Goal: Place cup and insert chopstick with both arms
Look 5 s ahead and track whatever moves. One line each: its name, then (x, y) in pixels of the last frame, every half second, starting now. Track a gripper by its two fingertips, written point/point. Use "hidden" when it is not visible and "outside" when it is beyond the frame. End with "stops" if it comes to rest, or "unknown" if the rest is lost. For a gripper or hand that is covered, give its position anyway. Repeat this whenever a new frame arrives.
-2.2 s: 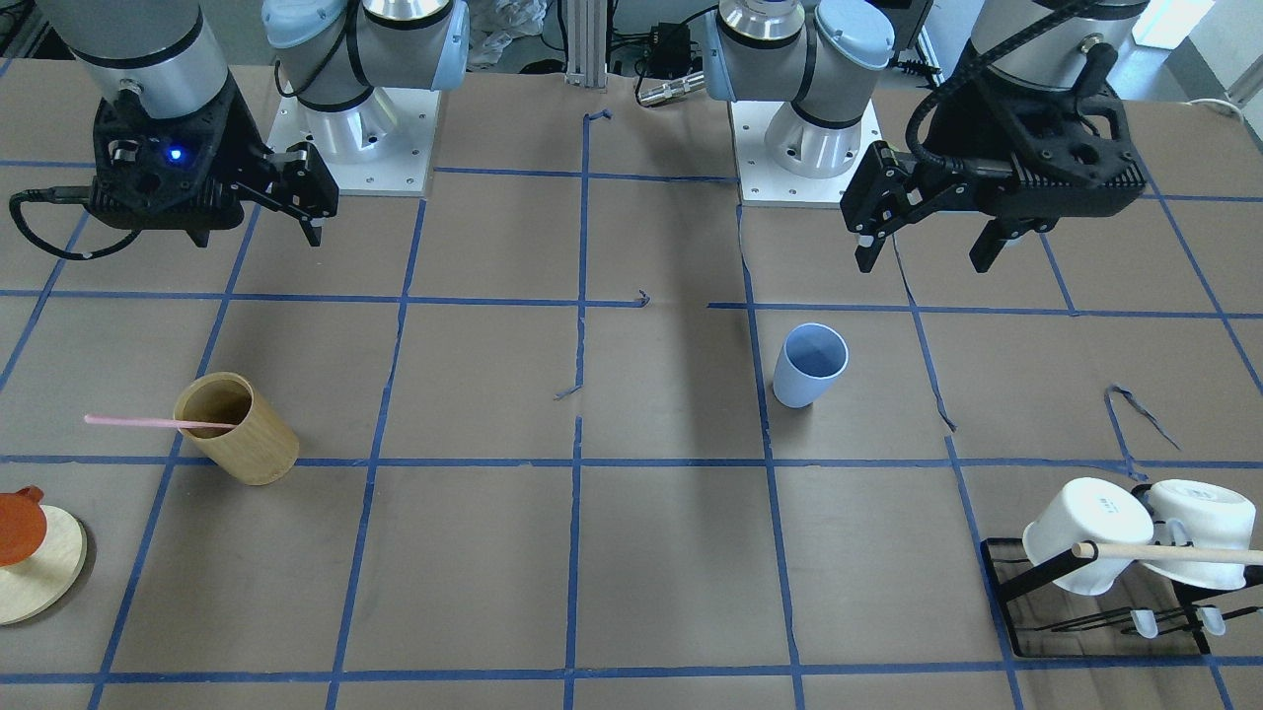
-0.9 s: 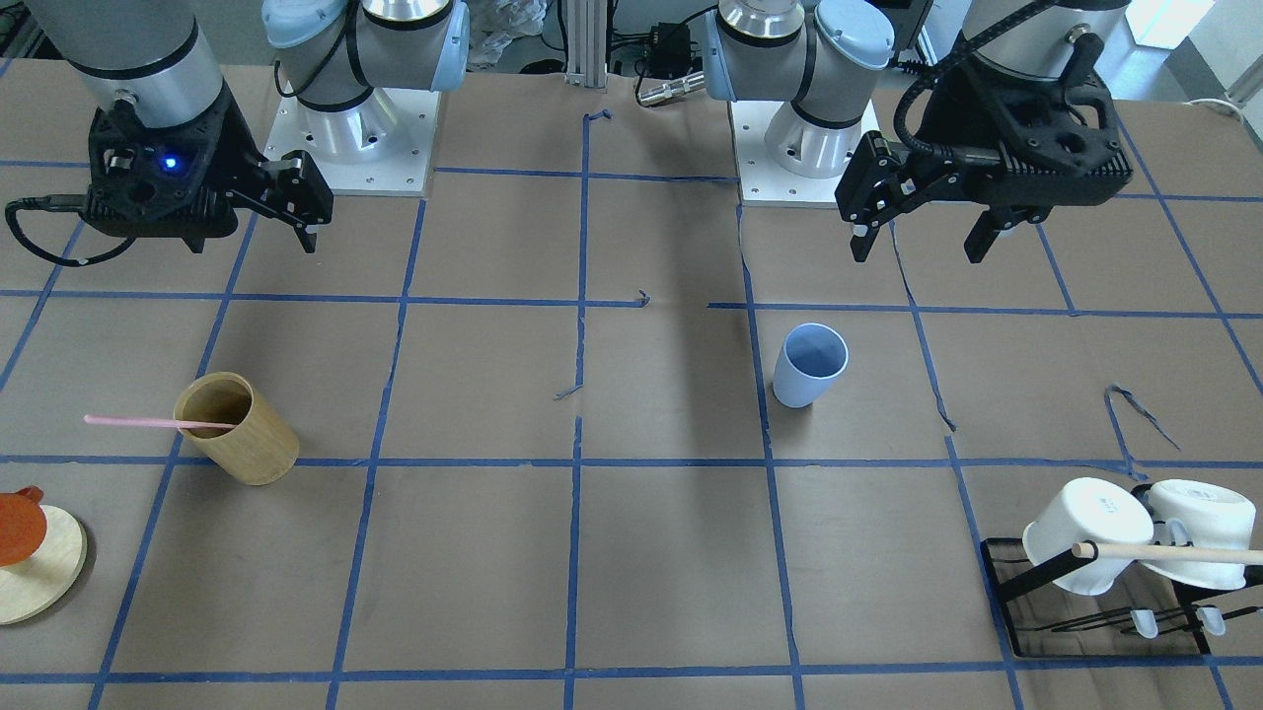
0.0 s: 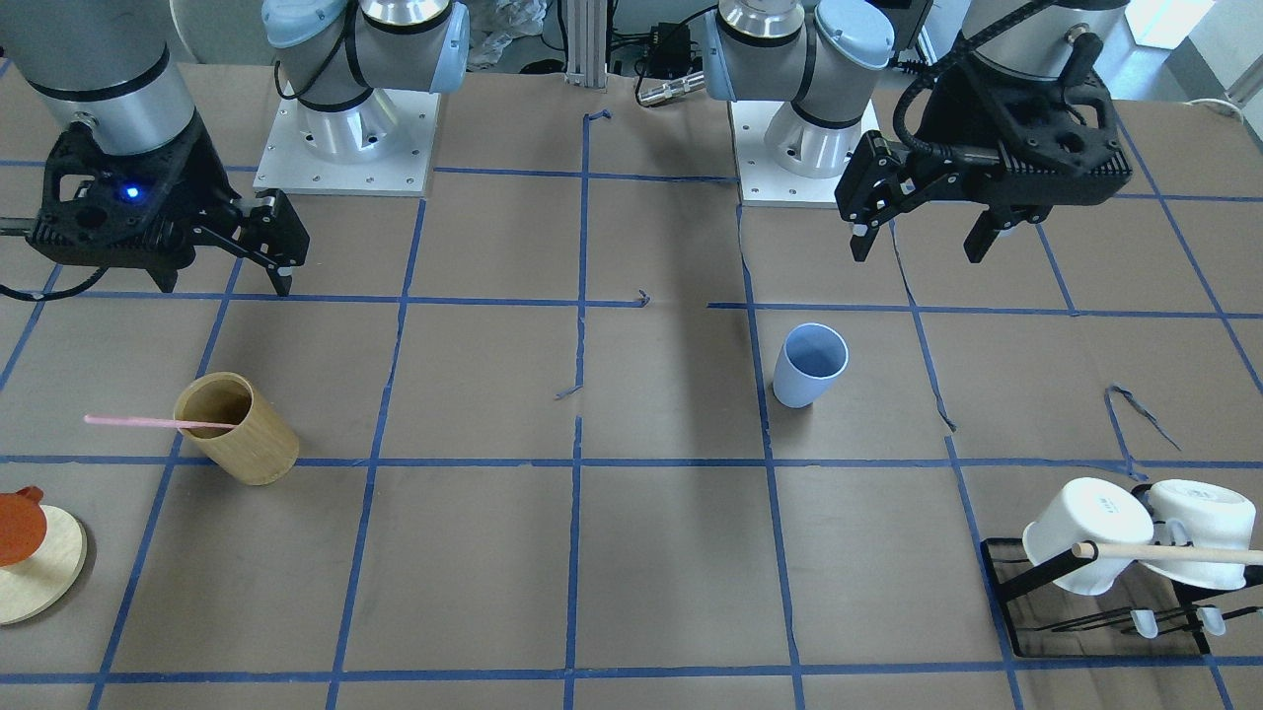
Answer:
light blue cup: (809, 365) (809, 365) (809, 365) (809, 365) (809, 365) (809, 365) (809, 365) (810, 367) (794, 376) (713, 400) (654, 428)
pink chopstick: (170, 422) (170, 422) (170, 422) (170, 422) (170, 422) (170, 422) (170, 422) (170, 423) (167, 424) (147, 424) (134, 414)
robot's left gripper: (964, 255)/(861, 255) (966, 267)/(869, 265) (942, 296)/(858, 291) (905, 307)/(830, 304) (899, 319)/(825, 315) (894, 351)/(823, 346) (883, 350)/(817, 345) (858, 362)/(827, 361) (836, 371)/(833, 370) (758, 393)/(754, 394) (670, 431)/(666, 431)
robot's right gripper: (281, 291)/(177, 285) (218, 340)/(127, 308) (153, 405)/(85, 356) (132, 426)/(75, 372) (145, 436)/(97, 389) (142, 439)/(106, 404) (135, 437)/(112, 413) (130, 431)/(118, 420) (123, 429)/(118, 424) (95, 429)/(90, 424) (64, 413)/(59, 408)

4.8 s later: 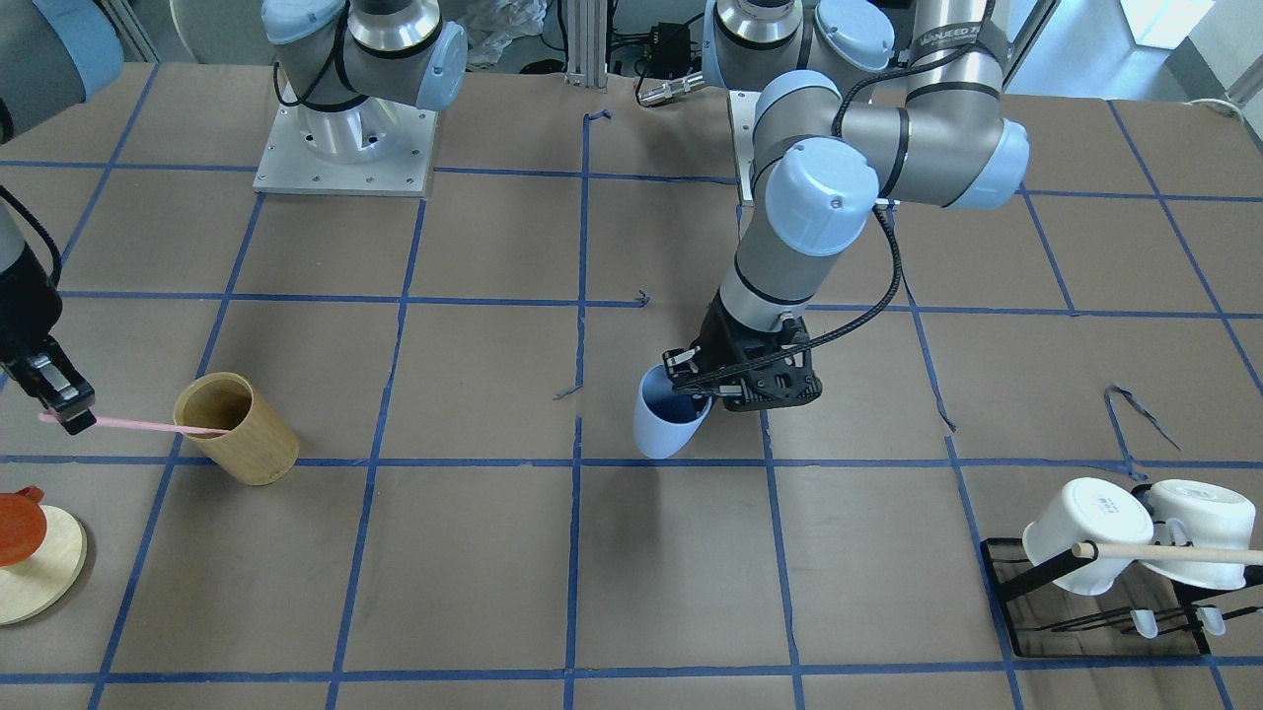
light blue cup: (671, 412) (635, 446) (600, 479) (577, 499) stops
pink chopstick: (136, 424) (132, 402) (127, 380) (153, 370) (223, 378) (294, 387) (361, 400) (427, 420) (493, 439) (521, 464) (528, 492)
robot's left gripper: (702, 405)/(698, 405) (648, 457)/(644, 458) (622, 485)/(618, 485) (614, 488)/(609, 489) (659, 478)/(591, 483) (811, 413)/(720, 413) (905, 300)/(809, 302) (926, 271)/(832, 273) (934, 272)/(840, 276) (918, 269)/(823, 274) (914, 269)/(818, 273)
robot's right gripper: (81, 424)/(76, 419) (36, 390)/(31, 384) outside (60, 358)/(55, 352) (136, 373)/(131, 367) (210, 385)/(205, 378) (340, 368)/(334, 362) (449, 392)/(443, 387) (482, 419)/(476, 413) (485, 432)/(477, 424) (519, 431)/(458, 380)

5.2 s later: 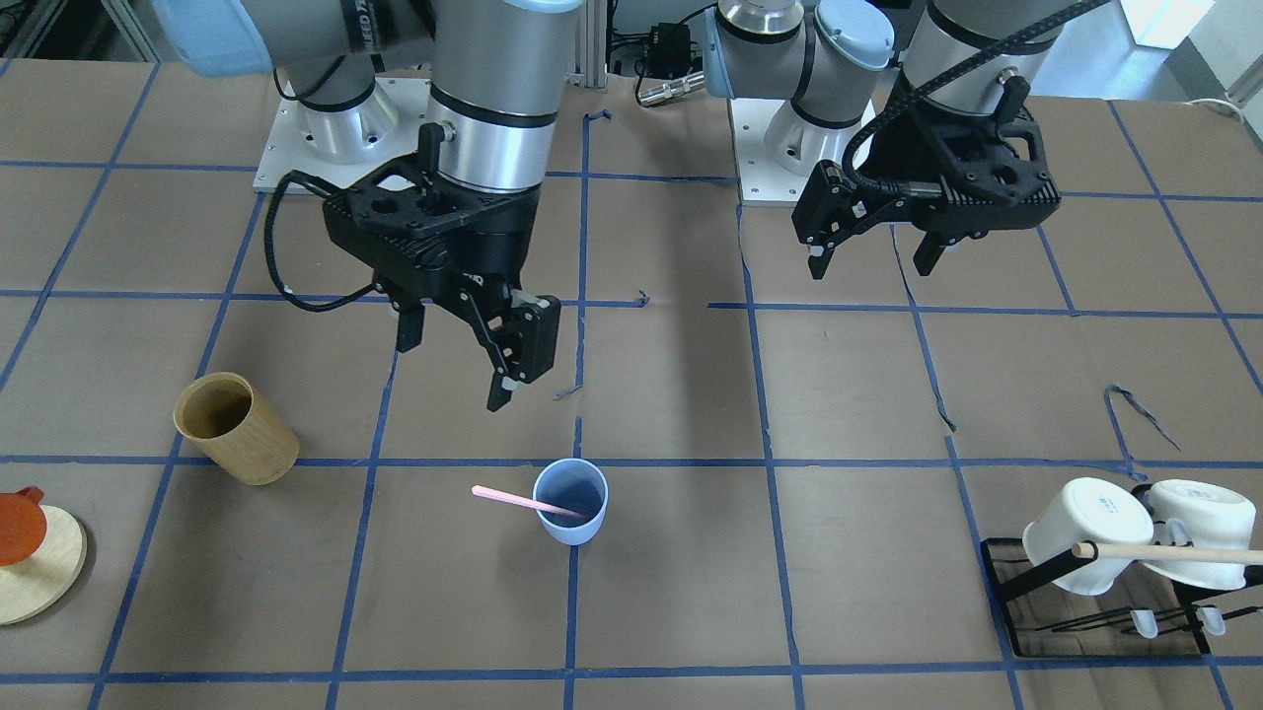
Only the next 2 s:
robot's left gripper: (915, 269)/(819, 273) (916, 268)/(821, 272) (932, 268)/(836, 273) (937, 273)/(841, 278) (938, 277)/(841, 281)
robot's right gripper: (493, 407)/(414, 353) (399, 355)/(310, 312) (369, 260)/(265, 247) (364, 191)/(256, 201) (329, 206)/(222, 215)

